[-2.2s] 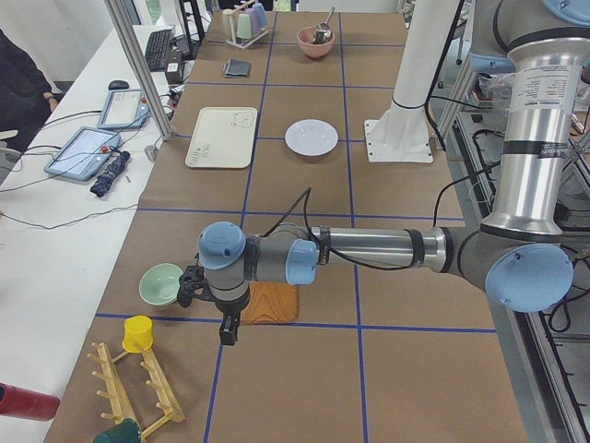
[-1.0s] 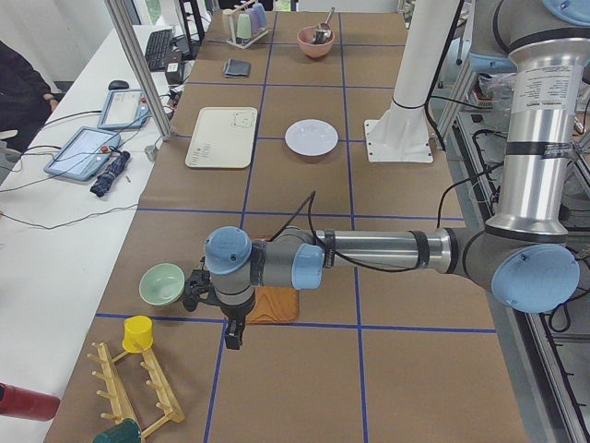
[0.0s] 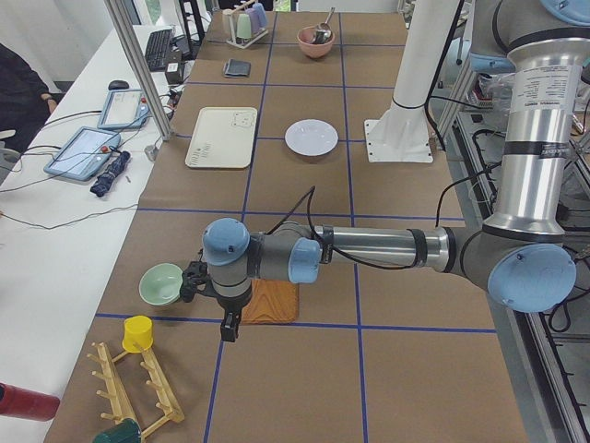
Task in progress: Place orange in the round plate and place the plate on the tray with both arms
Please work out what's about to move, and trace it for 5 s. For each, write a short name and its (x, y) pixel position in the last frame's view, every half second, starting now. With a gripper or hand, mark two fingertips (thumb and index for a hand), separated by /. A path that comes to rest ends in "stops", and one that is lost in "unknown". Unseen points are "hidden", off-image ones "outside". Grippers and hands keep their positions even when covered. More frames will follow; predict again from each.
orange: hidden hidden (260, 259) (260, 259) (260, 259) (260, 259) (260, 259) (260, 259) (259, 234) (259, 204) (258, 174)
human hand on the right: (53, 102)/(53, 111) (53, 103)/(53, 111) (52, 103)/(52, 112) (53, 102)/(53, 110) (55, 101)/(55, 108) (56, 99)/(57, 106) (58, 98)/(58, 103) stops
robot's left gripper: (234, 336)/(243, 302) (227, 324)/(239, 292) (230, 294)/(235, 264) (245, 269)/(247, 243) (251, 265)/(253, 241) (253, 274)/(255, 251) (252, 272)/(255, 249) (256, 273)/(258, 250) (260, 274)/(262, 253) (264, 246)/(265, 228) (260, 188)/(256, 173)
robot's right gripper: outside outside outside outside outside outside outside outside outside (287, 5)/outside (276, 27)/(277, 22)

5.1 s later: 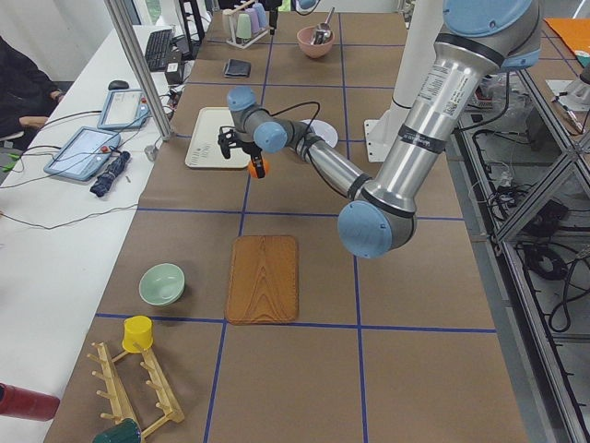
orange: (258, 168) (278, 149) (297, 132) (307, 136) stops
robot's left gripper: (262, 177)/(258, 163) (287, 141)/(281, 130) (301, 140)/(296, 130) (311, 143)/(306, 132) (310, 143)/(304, 128) (281, 141)/(279, 124) (268, 150)/(268, 133) (267, 152)/(267, 135) (267, 155)/(267, 138) stops
robot's right gripper: (274, 34)/(276, 28) (276, 66)/(279, 63) (286, 90)/(288, 89) (289, 95)/(291, 94) (294, 97)/(295, 96) (305, 103)/(306, 104) (311, 110)/(313, 114) (315, 116)/(316, 119) (317, 122)/(319, 125) stops

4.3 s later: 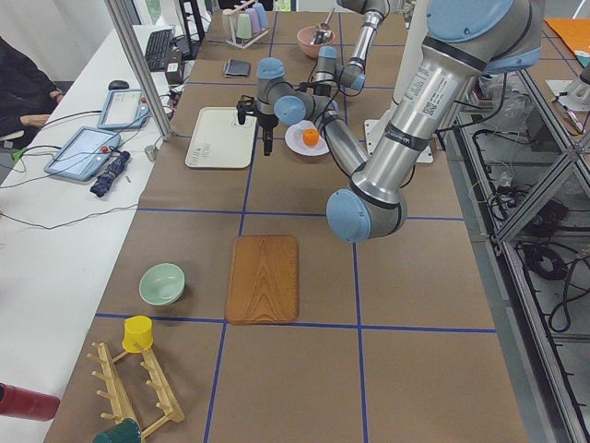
orange: (311, 138) (310, 139) (309, 140) hidden hidden hidden (227, 132) (223, 134) (220, 137) stops
white round plate: (311, 138) (310, 140) (308, 143) (303, 141) (294, 137) (284, 132) (236, 123) (229, 127) (225, 131) stops
robot's left gripper: (267, 156)/(267, 138) (267, 156)/(267, 139) (268, 161)/(268, 143) (268, 162)/(268, 144) (260, 178)/(262, 160) (244, 219)/(251, 199) (238, 237)/(248, 216) stops
robot's right gripper: (317, 124)/(319, 127) (317, 126)/(319, 128) (316, 127)/(318, 130) (315, 131)/(316, 132) (312, 131)/(312, 132) (292, 125)/(293, 126) (251, 116)/(252, 117) (231, 119)/(232, 119) (234, 124)/(236, 124) (249, 114)/(257, 111) (265, 73)/(271, 64)

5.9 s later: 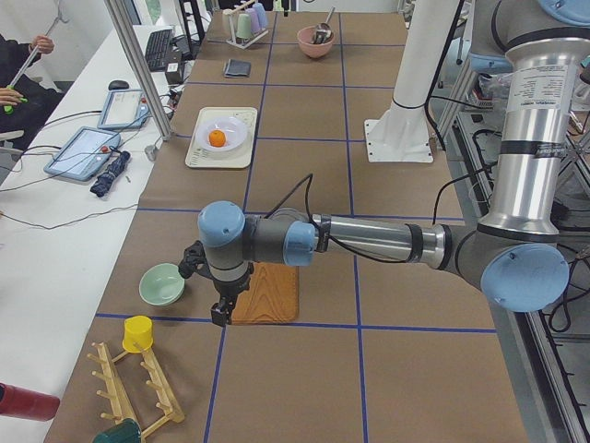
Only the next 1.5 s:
human hand on the left: (19, 93)/(26, 100) (29, 92)/(40, 96) stops
human hand on the right: (38, 44)/(34, 50) (26, 17)/(21, 18) (22, 48)/(18, 51) (19, 86)/(16, 90)
robot's left gripper: (228, 321)/(244, 290) (238, 348)/(250, 314) (236, 336)/(244, 302) (238, 333)/(244, 299)
robot's right gripper: (288, 15)/(285, 6) (291, 5)/outside (295, 5)/outside (296, 4)/outside

